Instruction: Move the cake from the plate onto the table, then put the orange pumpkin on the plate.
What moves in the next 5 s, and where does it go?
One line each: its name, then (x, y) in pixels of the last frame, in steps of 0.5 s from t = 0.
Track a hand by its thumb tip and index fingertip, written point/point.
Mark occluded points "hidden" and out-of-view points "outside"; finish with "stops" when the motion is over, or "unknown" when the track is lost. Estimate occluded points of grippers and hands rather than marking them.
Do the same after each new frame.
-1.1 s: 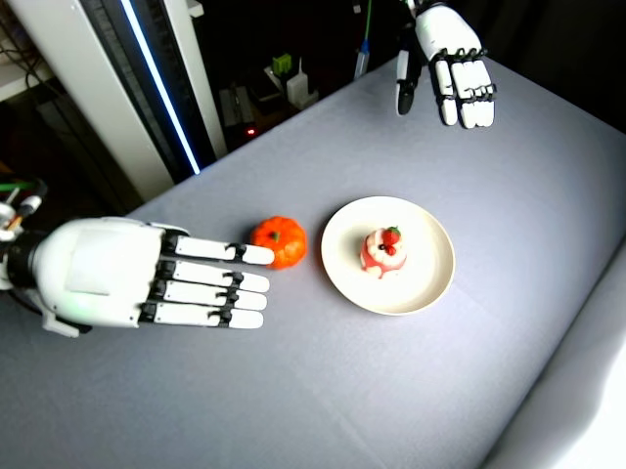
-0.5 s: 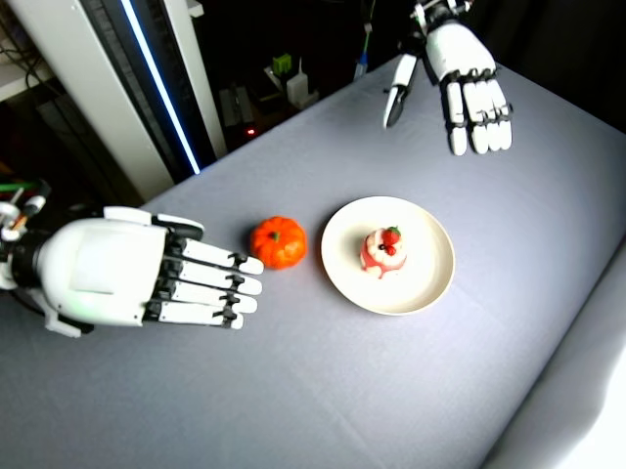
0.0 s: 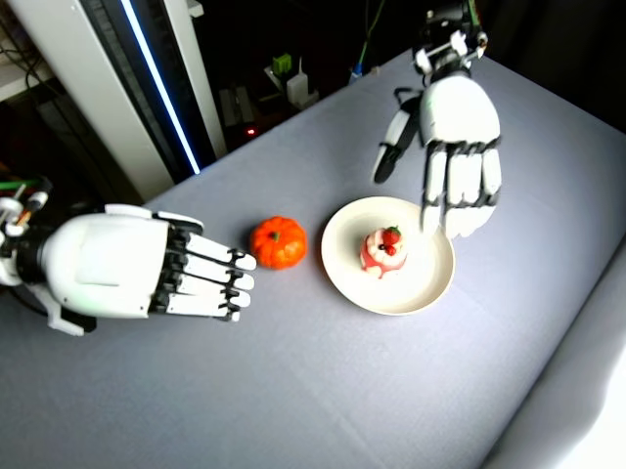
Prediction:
small red and white strawberry cake: (383, 252) (383, 252) (383, 252) (383, 252) (384, 247) (417, 184) (416, 152) (411, 154) stops
small orange pumpkin: (278, 242) (278, 242) (278, 242) (278, 242) (278, 242) (278, 242) (278, 242) (278, 242) (278, 242) (276, 241) (289, 234)
left robot hand: (202, 231)/(254, 263) (196, 234)/(242, 257) (203, 225)/(256, 237) (217, 205)/(286, 223) (218, 205)/(288, 218) (218, 205)/(284, 225) (216, 208)/(282, 226) (245, 209)/(302, 207) (264, 217)/(309, 213) (262, 220)/(299, 221) (277, 213)/(315, 208)
right robot hand: (378, 181)/(428, 233) (374, 199)/(413, 252) (370, 218)/(395, 279) (360, 223)/(387, 286) (372, 231)/(383, 271) (403, 178)/(416, 209) (401, 148)/(415, 175) (381, 134)/(415, 173) (387, 119)/(440, 147) (385, 115)/(442, 139) (383, 113)/(443, 136)

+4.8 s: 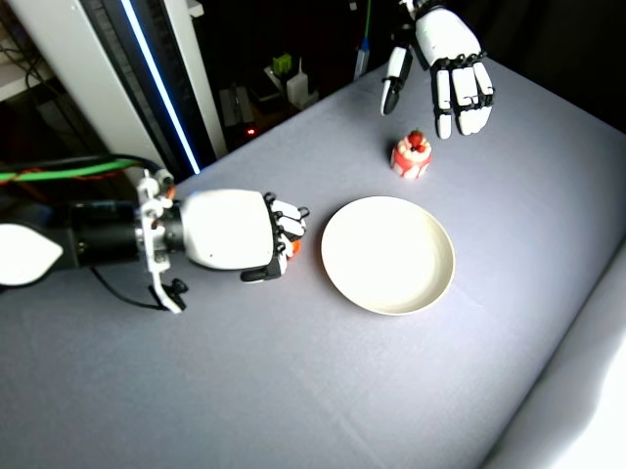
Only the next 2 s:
small orange pumpkin: (274, 238) (303, 229) hidden hidden (358, 234)
left robot hand: (262, 219)/(296, 217) (305, 209)/(349, 202) (349, 209)/(404, 203) (305, 179)/(381, 165) (279, 161)/(367, 142)
right robot hand: (384, 113)/(444, 137) (383, 112)/(444, 133) (386, 106)/(451, 125) (382, 96)/(452, 108) (380, 90)/(452, 99)

